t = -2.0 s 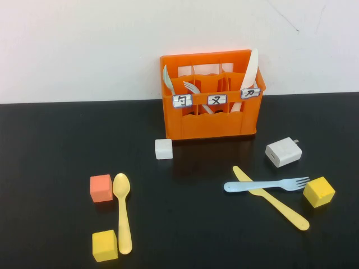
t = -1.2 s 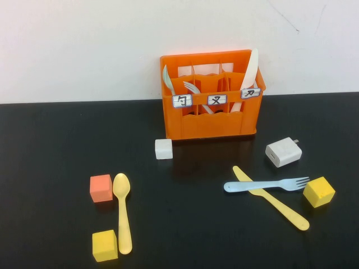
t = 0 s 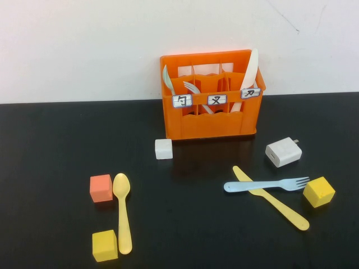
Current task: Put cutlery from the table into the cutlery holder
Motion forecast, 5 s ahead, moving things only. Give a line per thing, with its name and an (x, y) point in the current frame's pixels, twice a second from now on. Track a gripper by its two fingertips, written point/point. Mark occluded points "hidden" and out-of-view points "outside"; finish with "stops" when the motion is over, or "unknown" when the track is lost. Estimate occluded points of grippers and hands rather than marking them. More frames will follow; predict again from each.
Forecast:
yellow plastic spoon: (123, 212) (123, 212) (123, 212) (123, 212) (123, 212) (123, 212) (123, 212) (123, 212) (121, 211) (136, 114) (164, 34)
yellow cube: (105, 245) (105, 245) (105, 245) (105, 245) (105, 245) (105, 245) (105, 245) (105, 245) (94, 246) stops
robot's left gripper: outside outside outside outside (49, 201)/(49, 201) (109, 203)/(109, 203) (114, 202)/(129, 200) (118, 207)/(134, 205) (123, 204)/(129, 203) (137, 90)/(143, 88) (169, 10)/(174, 9)

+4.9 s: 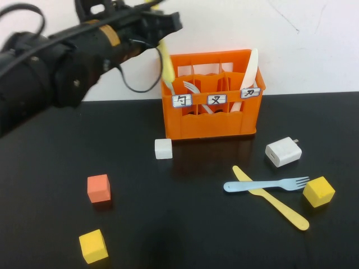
yellow plastic spoon: (159, 36) (177, 27) (159, 32) (164, 46) (178, 94) (181, 103) stops
robot's left gripper: (162, 16)/(168, 15) (184, 18)/(190, 18) (163, 20)/(168, 20) (168, 38)/(173, 37) (167, 35)/(183, 35) (144, 13)/(145, 13) (112, 107)/(113, 107) (75, 201)/(75, 201) (64, 228)/(64, 228) (53, 224)/(53, 224) (53, 220)/(53, 220)
robot's right gripper: outside outside outside outside outside outside (341, 203)/(341, 203) (281, 200)/(281, 200) (274, 210)/(278, 197) (269, 213)/(276, 196) (271, 205)/(273, 200)

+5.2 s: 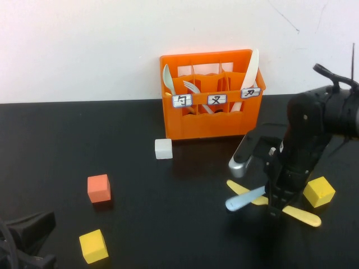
yellow plastic knife: (273, 204) (272, 194) (272, 185) (267, 191) (268, 204) (284, 216) (292, 187) (274, 124) (250, 53) hidden hidden
light blue plastic fork: (265, 189) (261, 179) (257, 168) (248, 169) (239, 175) stops
robot's left gripper: (53, 219)/(53, 219) (53, 219)/(53, 219) (52, 218)/(52, 218) (120, 219)/(120, 219) (188, 191)/(188, 191) (177, 174)/(177, 174) (161, 145)/(161, 145) (77, 144)/(77, 144) (25, 243)/(25, 244) (28, 246)/(28, 246) (28, 244)/(28, 244)
robot's right gripper: (274, 209)/(276, 204) (273, 173)/(275, 168) (274, 183)/(276, 178) (264, 191)/(266, 187) (272, 211)/(274, 207) (288, 229)/(290, 225) (300, 200)/(303, 195) (276, 132)/(280, 127) (245, 43)/(251, 39) (235, 30)/(241, 27) (228, 52)/(234, 49)

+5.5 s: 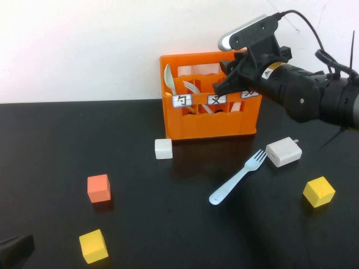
light blue plastic fork: (239, 176) (239, 176) (239, 176) (240, 176) (246, 178) (249, 180) (251, 181) (253, 182) (256, 182) (259, 183) (260, 183)
robot's left gripper: (29, 244)/(29, 244) (31, 245)/(31, 245) (41, 260)/(41, 260) (43, 260)/(43, 260) (44, 262)/(44, 262) stops
robot's right gripper: (223, 65)/(235, 59) (224, 79)/(226, 78) (237, 158)/(237, 158) (207, 184)/(207, 184) (225, 208)/(225, 208) (260, 180)/(261, 179) (243, 184)/(262, 174) (249, 187)/(268, 175) (246, 183)/(264, 172) (246, 192)/(265, 182) (253, 191)/(267, 183)

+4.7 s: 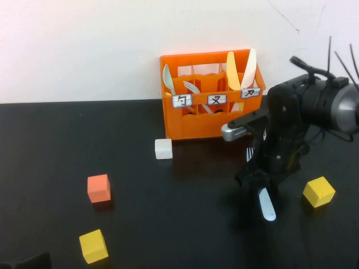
light blue plastic fork: (260, 183) (260, 183) (254, 190) (228, 155) (197, 78) (202, 34) (205, 43) (204, 68) (204, 92) stops
robot's left gripper: (47, 263)/(47, 263) (47, 262)/(47, 262) (47, 261)/(47, 261) (47, 261)/(47, 261) (47, 258)/(47, 258) (47, 258)/(47, 258) (47, 258)/(47, 258) (47, 255)/(47, 255) (47, 255)/(47, 255) (41, 249)/(41, 249) outside
robot's right gripper: (254, 193)/(272, 184) (253, 191)/(264, 184) (255, 189)/(260, 186) (223, 175)/(228, 171) (193, 79)/(199, 75) (196, 38)/(203, 35) (200, 48)/(206, 45) (197, 63)/(210, 57) (204, 51)/(211, 46) (248, 39)/(248, 39) (300, 112)/(300, 112)

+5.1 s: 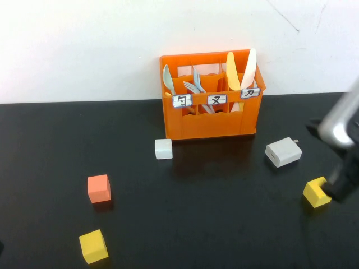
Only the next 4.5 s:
robot's left gripper: outside outside (0, 242)/(0, 242) outside (2, 244)/(3, 244) (4, 245)/(4, 245) outside outside outside outside
robot's right gripper: (312, 127)/(312, 127) outside outside outside outside stops

